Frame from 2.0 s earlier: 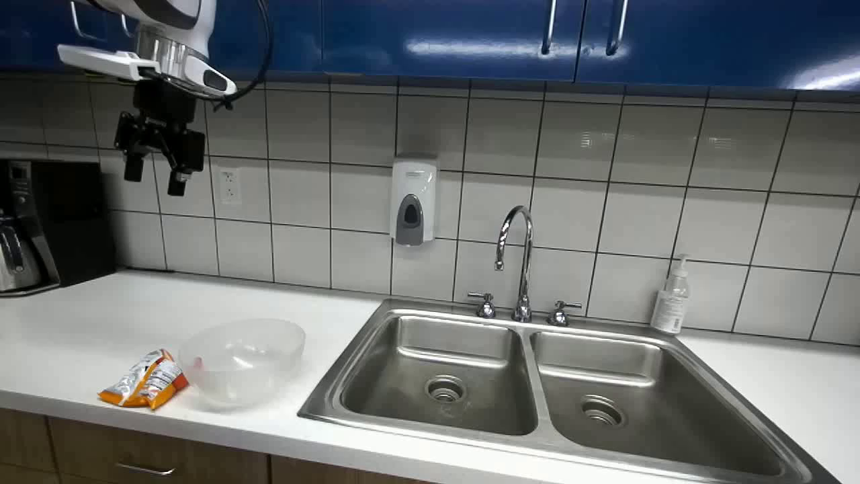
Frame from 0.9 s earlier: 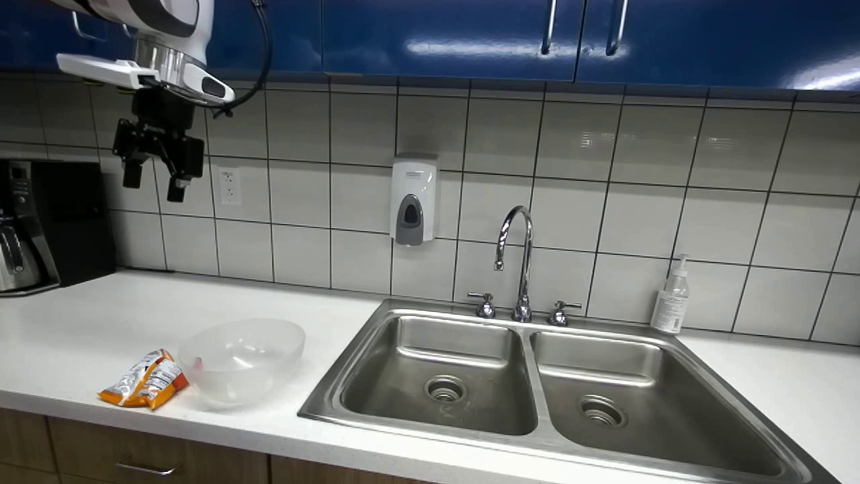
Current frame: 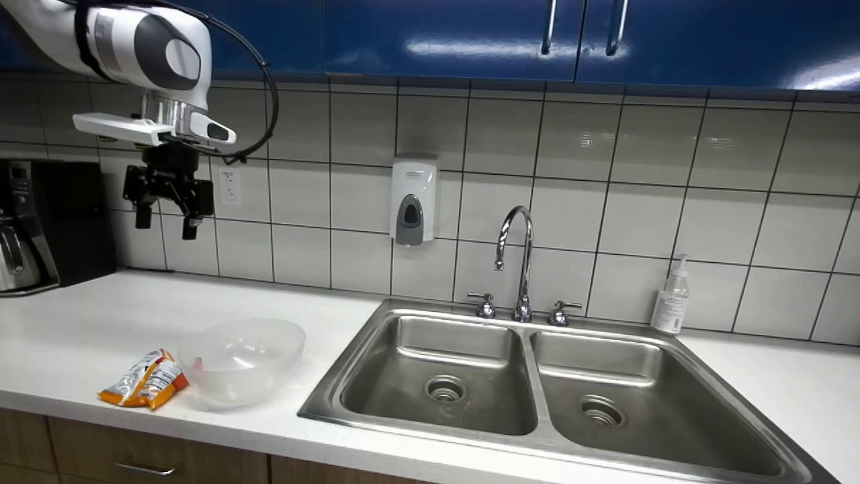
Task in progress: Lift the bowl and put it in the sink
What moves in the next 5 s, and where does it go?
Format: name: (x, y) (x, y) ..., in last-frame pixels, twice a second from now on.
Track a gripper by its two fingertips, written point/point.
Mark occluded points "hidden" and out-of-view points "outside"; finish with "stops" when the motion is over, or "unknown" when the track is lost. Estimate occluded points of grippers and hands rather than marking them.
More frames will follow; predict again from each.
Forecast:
gripper: (190, 239)/(145, 229) (202, 259)/(157, 252) (209, 278)/(165, 270) (213, 299)/(171, 291) (219, 316)/(178, 308) (222, 331)/(180, 325) (223, 341)/(181, 335) (222, 343)/(180, 336) (217, 350)/(181, 344) (208, 348)/(197, 346) (208, 344)/(205, 344)

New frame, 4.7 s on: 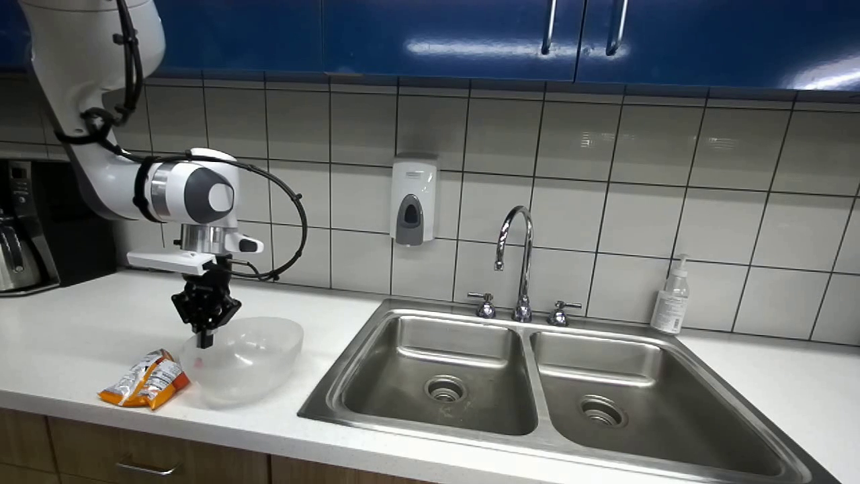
translucent plastic bowl: (241, 360) (258, 349) (275, 338) (297, 324) (342, 310) (385, 313) (418, 327) (444, 346) (454, 366) (455, 382) (454, 391)
gripper: (206, 347)/(202, 346) (213, 342)/(210, 342) (234, 325)/(232, 325) (256, 312)/(254, 312) (306, 295)/(304, 295) (350, 299)/(349, 299) (386, 311)/(384, 311) (415, 329)/(413, 329) (421, 352)/(419, 352) (423, 363)/(422, 363) (431, 363)/(416, 359)

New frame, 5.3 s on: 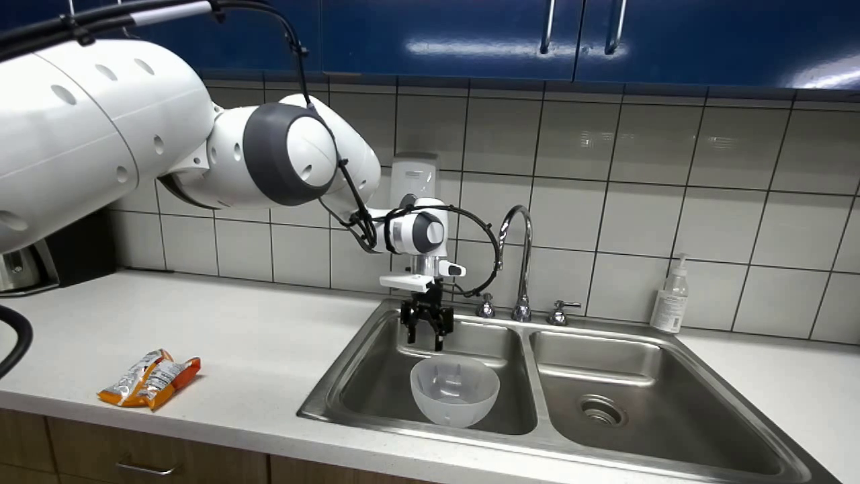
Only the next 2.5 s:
gripper: (438, 353)/(412, 347) (444, 329)/(415, 322) (440, 323)/(411, 316) (421, 323)/(391, 315) (385, 332)/(352, 323) (349, 342)/(310, 331)

